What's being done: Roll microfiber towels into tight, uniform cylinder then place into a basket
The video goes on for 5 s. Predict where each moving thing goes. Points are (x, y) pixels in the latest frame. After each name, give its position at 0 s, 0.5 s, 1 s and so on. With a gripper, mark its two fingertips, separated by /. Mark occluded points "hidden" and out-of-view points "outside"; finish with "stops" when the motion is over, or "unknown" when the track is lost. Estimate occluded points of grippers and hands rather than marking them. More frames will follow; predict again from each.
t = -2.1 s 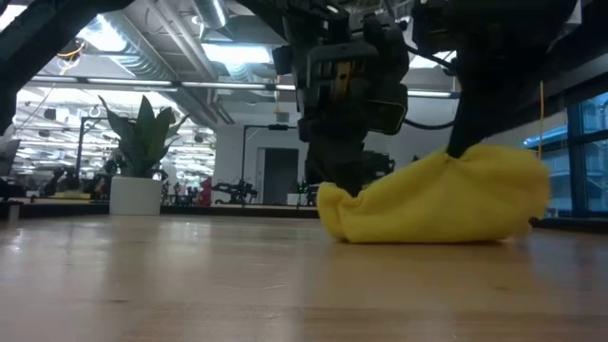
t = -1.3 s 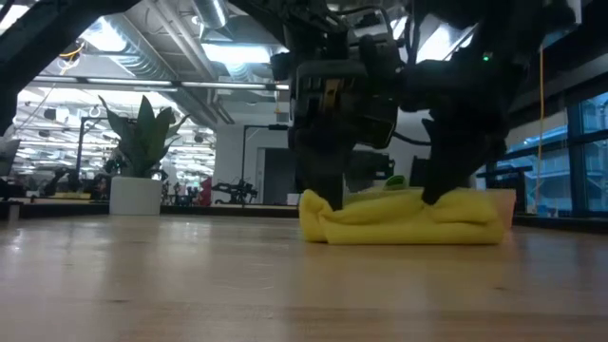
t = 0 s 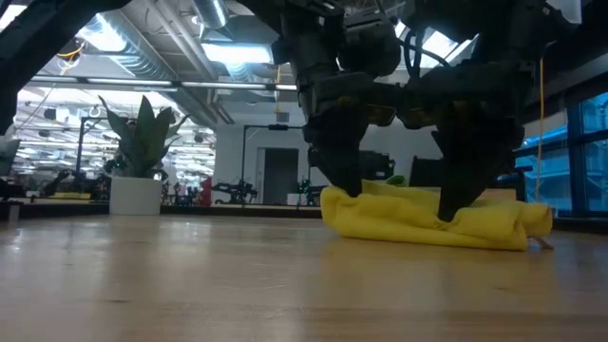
yellow microfiber towel: (433, 218) (436, 216) (439, 216) (439, 216) (439, 216) (439, 216) (441, 217) (449, 222) (454, 223) (457, 223) (464, 224)
robot's left gripper: (354, 201)/(356, 197) (345, 142)/(348, 135) (338, 105)/(341, 97) (322, 96)/(323, 88) (339, 123)/(340, 117) (313, 146)/(304, 141) (331, 163)/(320, 159) (369, 171)/(358, 170) (360, 235)/(350, 239) (342, 252)/(341, 252) (280, 237)/(280, 237)
robot's right gripper: (446, 218)/(446, 218) (452, 193)/(452, 194) (447, 157)/(452, 172) (491, 126)/(495, 132) (484, 144)/(489, 150) (494, 106)/(474, 127) (488, 220)/(469, 215) (512, 256)/(491, 248) (511, 255)/(490, 248) (507, 253)/(491, 248) (539, 251)/(539, 251)

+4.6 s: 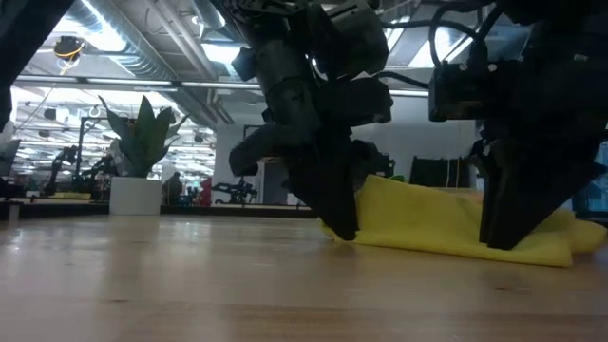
yellow microfiber towel: (458, 223) (466, 225) (474, 226) (480, 227) (480, 227) (480, 227) (480, 227) (481, 226) (484, 225) (490, 221) (497, 218)
robot's left gripper: (339, 254)/(338, 254) (288, 223)/(288, 223) (320, 188)/(320, 188) (312, 191)/(312, 190) (299, 193)/(299, 193) (292, 194)/(292, 194) (291, 194)/(291, 194) (288, 194)/(288, 194) (282, 190)/(282, 190) (284, 185)/(283, 185) (290, 184)/(290, 184)
robot's right gripper: (506, 253)/(496, 250) (539, 234)/(538, 234) (549, 220)/(543, 224) (545, 164)/(531, 186) outside outside outside/(547, 207) outside/(570, 284) (588, 290)/(581, 287) (572, 229)/(571, 229) (560, 200)/(560, 200)

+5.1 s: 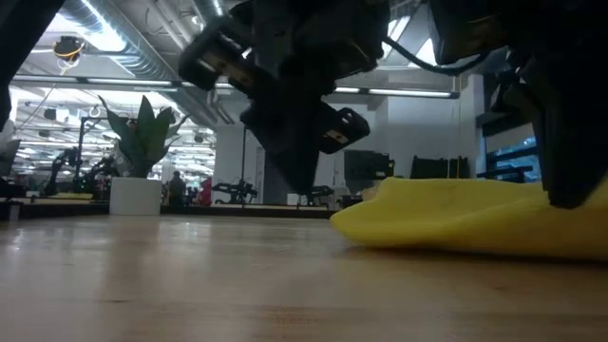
yellow microfiber towel: (497, 218) (503, 213) (509, 207) (513, 198) (516, 193) (517, 192) (515, 189) (515, 193) (518, 198) (519, 196) (519, 186)
robot's left gripper: (300, 190)/(300, 190) (337, 193)/(324, 191) (388, 168)/(374, 167) (393, 188)/(382, 189) (409, 194)/(403, 196) (406, 195)/(406, 195) (421, 137)/(421, 137) (433, 151)/(433, 151) (428, 183)/(428, 183) (433, 151)/(433, 151) (424, 133)/(424, 133)
robot's right gripper: (564, 200)/(564, 200) (584, 202)/(584, 202) (568, 138)/(568, 138) (547, 131)/(547, 131) (548, 131)/(548, 131) (554, 136)/(554, 136) (563, 139)/(563, 139) (568, 144)/(568, 144) (577, 169)/(577, 169) (575, 167)/(575, 167) (558, 122)/(558, 122)

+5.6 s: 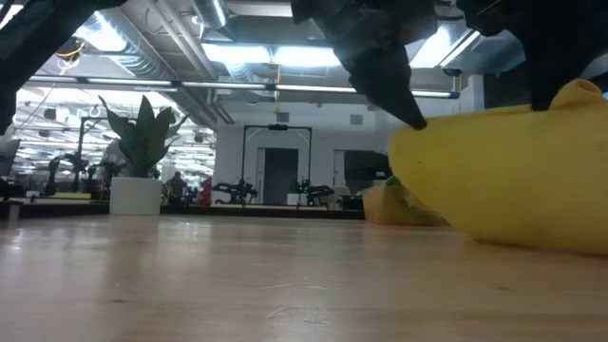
yellow microfiber towel: (519, 173) (516, 197) (517, 217) (529, 220) (538, 221) (546, 219) (548, 217) (548, 217) (547, 221) (551, 222) (526, 218)
robot's left gripper: (420, 127)/(420, 127) (423, 187)/(423, 187) (439, 182)/(439, 182) (442, 182)/(442, 182) (426, 168)/(430, 165) (386, 91)/(388, 85) (346, 50)/(347, 42) (332, 41)/(333, 32) (331, 36)/(333, 26) stops
robot's right gripper: (551, 108)/(551, 108) (560, 145)/(560, 145) (582, 209)/(582, 209) outside outside outside (565, 162)/(585, 167) (554, 173)/(566, 178) (551, 237)/(565, 244) (559, 250)/(566, 253) (514, 226)/(514, 226)

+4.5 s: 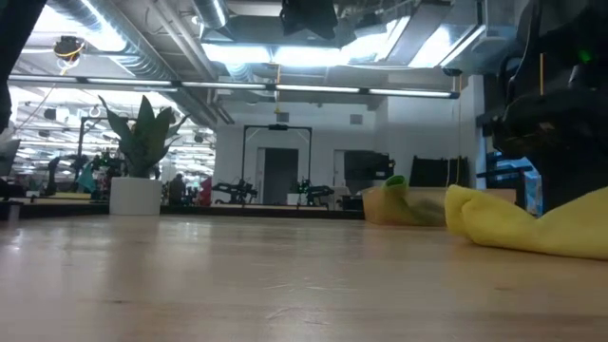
yellow microfiber towel: (551, 222) (526, 218) (464, 214) (397, 214) (331, 214) (277, 214) stops
robot's left gripper: (331, 36)/(333, 27) (329, 36)/(331, 26) (286, 33)/(286, 22) outside outside outside outside outside (98, 51)/(89, 43) (146, 87)/(136, 82) (157, 90)/(149, 86)
robot's right gripper: (559, 250)/(566, 253) (514, 226)/(514, 226) (412, 230)/(413, 230) (299, 204)/(299, 204) (272, 178)/(273, 181) (266, 149)/(270, 160) (388, 138)/(380, 146) (416, 99)/(403, 114) (398, 113)/(382, 127) (397, 116)/(379, 129) (394, 114)/(377, 126)

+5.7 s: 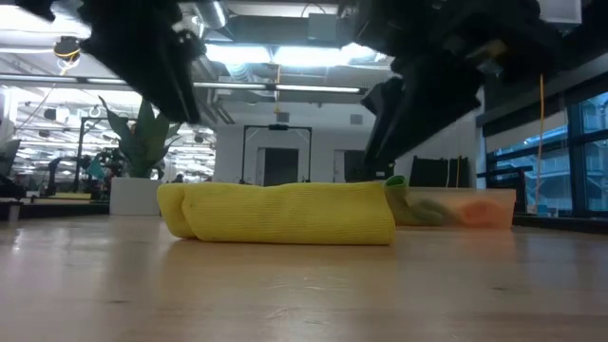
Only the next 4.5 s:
yellow microfiber towel: (277, 214) (277, 215) (273, 219) (269, 219) (255, 217) (241, 205) (218, 189) (212, 198) (201, 196) (201, 199)
robot's left gripper: (194, 121)/(182, 119) (194, 192)/(181, 196) (185, 240)/(168, 251) (181, 245)/(168, 253) (132, 248)/(132, 248) (129, 197)/(129, 197) (105, 179)/(105, 179) (155, 195)/(155, 195) (130, 188)/(130, 188) (135, 199)/(134, 198)
robot's right gripper: (382, 153)/(369, 158) (362, 213)/(350, 207) (362, 250)/(350, 240) (358, 248)/(354, 245) (363, 239)/(363, 239) (350, 183)/(350, 183) (299, 144)/(299, 144) (285, 169)/(285, 170) (257, 143)/(258, 144) (271, 158)/(271, 159)

